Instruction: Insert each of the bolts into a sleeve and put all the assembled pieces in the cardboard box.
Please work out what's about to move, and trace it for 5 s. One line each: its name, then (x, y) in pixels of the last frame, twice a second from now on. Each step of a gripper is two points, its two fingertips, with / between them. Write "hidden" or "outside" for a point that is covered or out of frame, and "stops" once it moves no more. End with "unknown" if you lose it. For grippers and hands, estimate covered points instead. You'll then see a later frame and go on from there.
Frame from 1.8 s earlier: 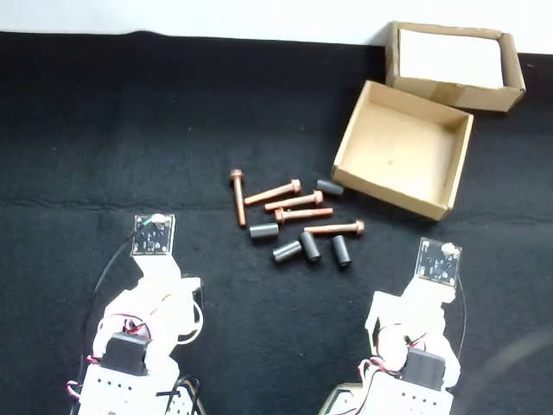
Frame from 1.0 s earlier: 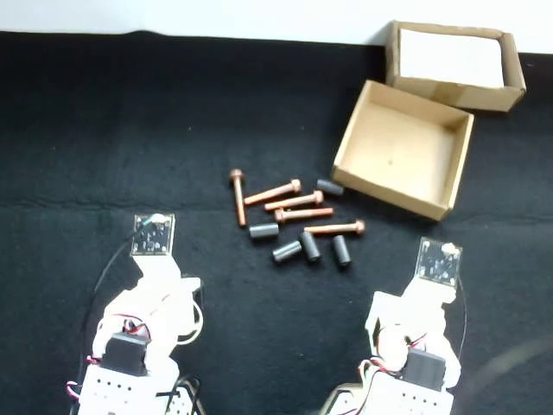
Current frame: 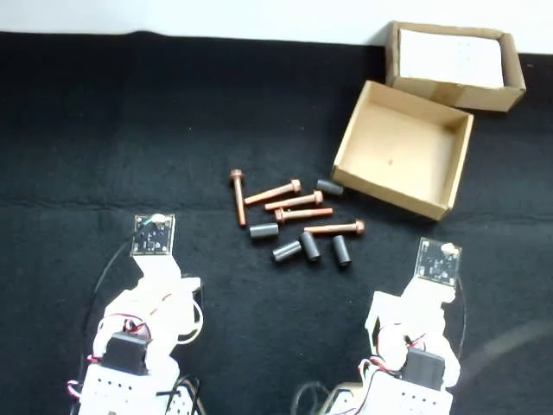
left gripper: (181, 278)/(188, 280) (181, 278)/(188, 280) (182, 278)/(189, 280) (183, 278)/(190, 279) (171, 246)/(179, 247) (164, 246)/(173, 247) (157, 246)/(167, 247) (164, 255)/(184, 258) (153, 265)/(184, 266) (146, 271)/(180, 272) (146, 271)/(180, 272)
right gripper: (401, 298)/(409, 300) (401, 298)/(409, 300) (401, 298)/(409, 300) (402, 296)/(409, 298) (395, 259)/(404, 261) (390, 242)/(406, 243) (385, 224)/(409, 225) (384, 238)/(416, 234) (358, 248)/(395, 239) (339, 252)/(375, 240) (318, 246)/(354, 233)

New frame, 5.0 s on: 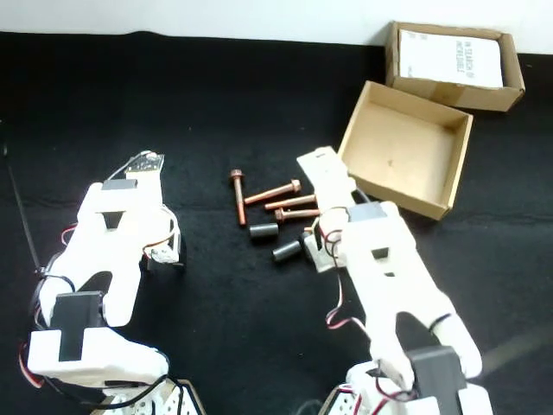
left gripper: (146, 271)/(180, 272) (146, 271)/(180, 272) (146, 271)/(180, 272) (146, 271)/(180, 272) (148, 270)/(180, 271) (149, 268)/(181, 270) (167, 263)/(197, 268) (216, 239)/(234, 255) (269, 210)/(271, 237) (306, 219)/(306, 246) (333, 196)/(334, 224)
right gripper: (318, 246)/(354, 233) (330, 254)/(362, 244) (331, 254)/(360, 246) (337, 252)/(357, 247) (358, 228)/(376, 225) (414, 223)/(431, 224) (493, 275)/(508, 285) (517, 334)/(527, 349) (513, 354)/(521, 370) stops

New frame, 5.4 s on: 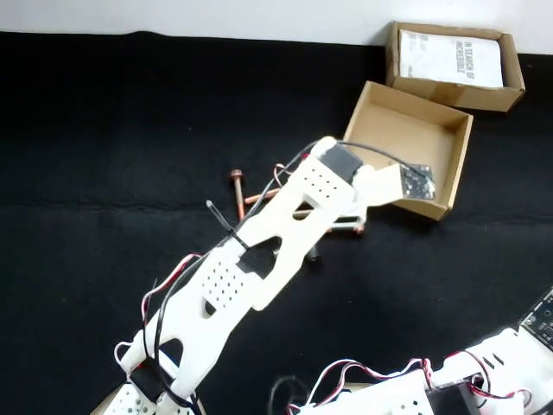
black sleeve: hidden hidden hidden hidden hidden (484, 272) (440, 239) (422, 223) (404, 216) (394, 217) (390, 219)
copper bolt: (335, 228) (335, 228) (335, 228) (334, 225) hidden hidden (266, 64) (241, 117) (254, 118) (315, 118) (381, 137)
left gripper: (340, 204)/(341, 232) (344, 206)/(345, 233) (347, 214)/(348, 237) (348, 219)/(348, 233) (317, 170)/(321, 179) (277, 108)/(288, 112) (261, 65)/(275, 66) (234, 119)/(250, 121) (246, 118)/(264, 123) (307, 115)/(324, 125) (372, 133)/(389, 146)
right gripper: (514, 354)/(522, 369) (514, 354)/(522, 369) (514, 354)/(522, 369) (512, 341)/(521, 356) (495, 304)/(509, 316) (474, 260)/(493, 270) (429, 228)/(450, 235) (410, 214)/(433, 220) (392, 208)/(416, 212) (382, 210)/(405, 213) (378, 212)/(401, 215)

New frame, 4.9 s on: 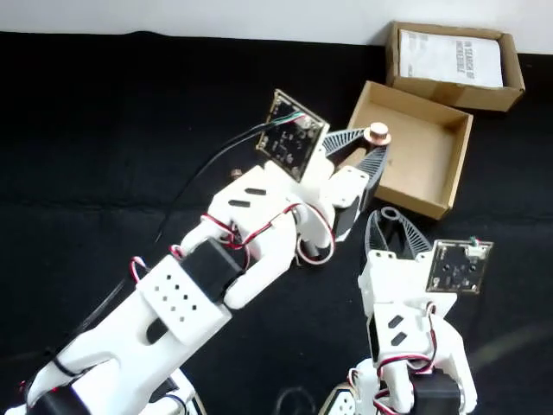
black sleeve: (390, 220) (390, 217) (390, 219) (389, 221) (389, 221) (388, 221) (415, 204) (429, 140) (442, 109) hidden (435, 147)
copper bolt: (376, 137) (398, 140) (403, 146) (395, 179) (392, 197) (388, 212) (415, 197) (430, 135) (442, 107) hidden (434, 150)
left gripper: (367, 132)/(384, 145) (389, 137)/(406, 149) (394, 144)/(411, 155) (386, 175)/(403, 186) (379, 191)/(401, 207) (345, 221)/(391, 255) (228, 195)/(235, 199) (178, 213)/(185, 216) (165, 217)/(172, 220) (165, 222)/(172, 225) (166, 231)/(173, 233)
right gripper: (378, 213)/(401, 215) (378, 211)/(400, 213) (378, 211)/(400, 213) (376, 212)/(399, 215) (376, 212)/(400, 215) (375, 212)/(399, 215) (400, 195)/(427, 201) (413, 135)/(441, 140) (430, 107)/(453, 113) (430, 131)/(450, 136) (426, 144)/(446, 149)

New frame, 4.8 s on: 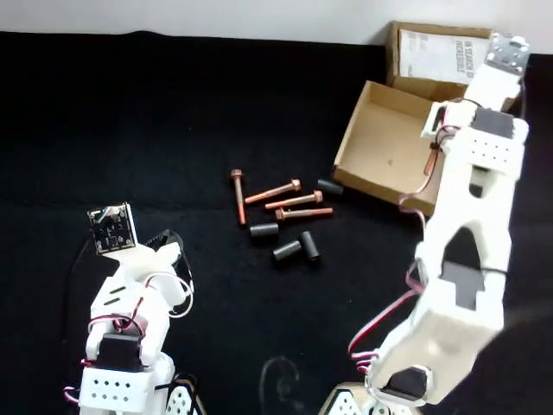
black sleeve: (435, 144) (433, 151) (432, 155) hidden hidden hidden (444, 159) stops
copper bolt: (435, 149) (433, 153) (432, 156) hidden hidden hidden (443, 162) stops
right gripper: (428, 142)/(446, 147) (424, 147)/(446, 153) (427, 136)/(452, 142) (417, 133)/(445, 136) (373, 179)/(402, 175) (328, 225)/(359, 214) (301, 252)/(331, 238) (298, 249)/(327, 237) (303, 246)/(324, 237) (315, 227)/(332, 222) (351, 187)/(369, 185)

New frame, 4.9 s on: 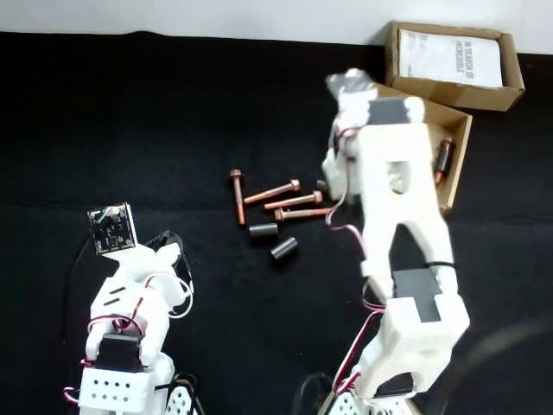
left gripper: (166, 231)/(173, 233) (166, 231)/(173, 233) (165, 219)/(172, 221) (193, 199)/(201, 202) (216, 184)/(229, 187) (227, 182)/(249, 185) (230, 183)/(252, 186) (231, 184)/(250, 186) (226, 180)/(250, 180) (215, 189)/(240, 186) (223, 186)/(237, 184)
right gripper: (342, 187)/(360, 184) (385, 190)/(405, 189) (416, 278)/(436, 282) (440, 293)/(459, 299) (450, 300)/(469, 305) stops

